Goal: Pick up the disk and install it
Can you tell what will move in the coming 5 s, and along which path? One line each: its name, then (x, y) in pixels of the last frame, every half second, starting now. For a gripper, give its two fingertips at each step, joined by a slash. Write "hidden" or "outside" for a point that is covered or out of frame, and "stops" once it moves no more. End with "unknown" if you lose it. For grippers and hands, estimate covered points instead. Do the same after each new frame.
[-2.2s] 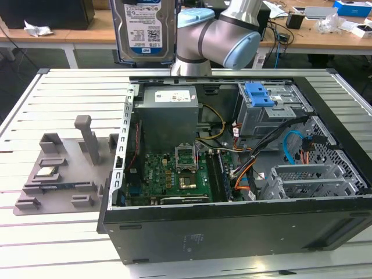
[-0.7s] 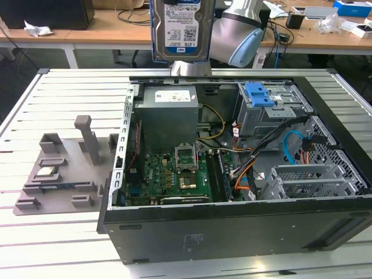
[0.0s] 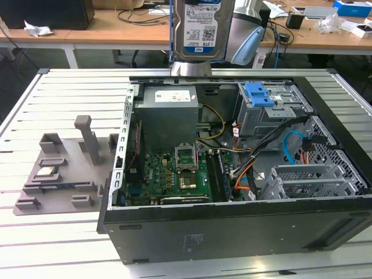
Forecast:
hard disk in blue caddy: (202, 19) (208, 19) (212, 19) (212, 20) (212, 21) (213, 23) (216, 28) (217, 31) (217, 32) (218, 34) (219, 36)
gripper: outside/(188, 1) outside/(197, 1) outside/(200, 1) outside/(200, 1) outside/(201, 2) outside/(202, 5) (201, 4)/(203, 10) (202, 5)/(204, 12) (202, 7)/(204, 13) (202, 8)/(205, 14) (203, 10)/(205, 16)

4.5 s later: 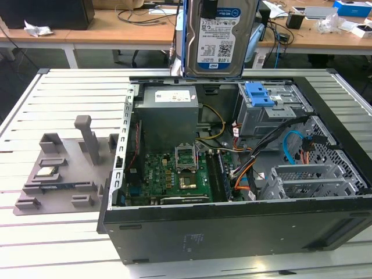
hard disk in blue caddy: (218, 34) (219, 36) (220, 38) (220, 40) (221, 43) (222, 45) (223, 47) (224, 49) (225, 51) (226, 54) (227, 56)
gripper: (202, 8)/(205, 14) (203, 10)/(205, 16) (204, 12)/(206, 19) (204, 14)/(207, 21) (205, 16)/(207, 23) (205, 18)/(208, 25) (206, 20)/(209, 27) (206, 21)/(209, 29) (207, 23)/(210, 30) (207, 24)/(210, 32) (208, 26)/(211, 34)

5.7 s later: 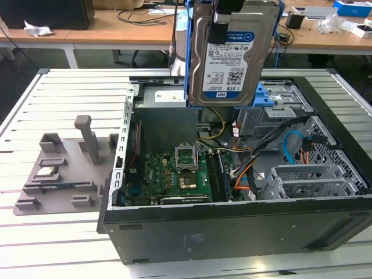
hard disk in blue caddy: (228, 60) (229, 64) (231, 68) (232, 72) (234, 76) (236, 82) (238, 87) (240, 92) (242, 98) (245, 105) (245, 104)
gripper: (209, 30)/(212, 38) (210, 33)/(213, 42) (211, 37)/(215, 46) (212, 39)/(216, 49) (214, 44)/(217, 54) (215, 48)/(219, 58) (217, 53)/(221, 64) (218, 57)/(222, 69) (219, 61)/(224, 73) (221, 68)/(226, 81) (221, 67)/(226, 82)

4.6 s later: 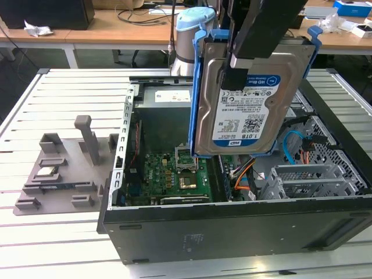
hard disk in blue caddy: (245, 106) (244, 104) (253, 104) (269, 106) (284, 107) (299, 107) (314, 108) (324, 109) (326, 111) (329, 113) (332, 116)
gripper: (221, 69)/(226, 82) (221, 65)/(225, 81) (228, 68)/(233, 84) (249, 69)/(255, 85) (267, 70)/(275, 86) (284, 71)/(293, 86) (298, 72)/(308, 87) (307, 73)/(318, 88) (312, 73)/(323, 89) (317, 74)/(328, 90) (317, 78)/(328, 94)

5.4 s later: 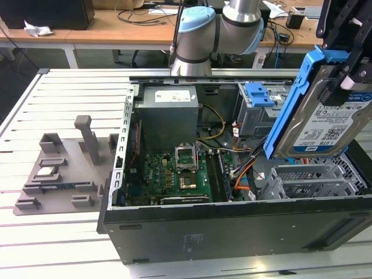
hard disk in blue caddy: (334, 117) (338, 121) (342, 125) (346, 128) (350, 132) (352, 134) (353, 134) (353, 134) (353, 136) (352, 137) (346, 141)
gripper: (316, 83)/(327, 99) (324, 87)/(335, 103) (328, 91)/(340, 106) (328, 97)/(340, 112) (332, 101)/(344, 117) (335, 104)/(347, 119) (335, 104)/(347, 119) (335, 104)/(347, 119) (335, 105)/(347, 120) (334, 108)/(345, 123) (327, 115)/(337, 130)

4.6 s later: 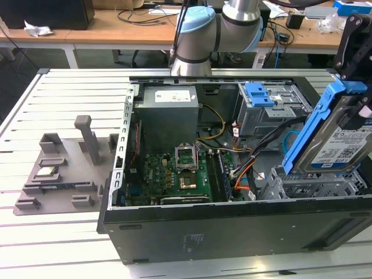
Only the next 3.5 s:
hard disk in blue caddy: (351, 138) (344, 141) (341, 144) (339, 146) (336, 149) (332, 154) (328, 159) (324, 164)
gripper: (333, 109)/(344, 124) (326, 115)/(336, 130) (324, 117)/(333, 131) (321, 120)/(331, 134) (320, 123)/(329, 137) (316, 129)/(325, 143) (312, 135)/(321, 149) (308, 141)/(316, 155)

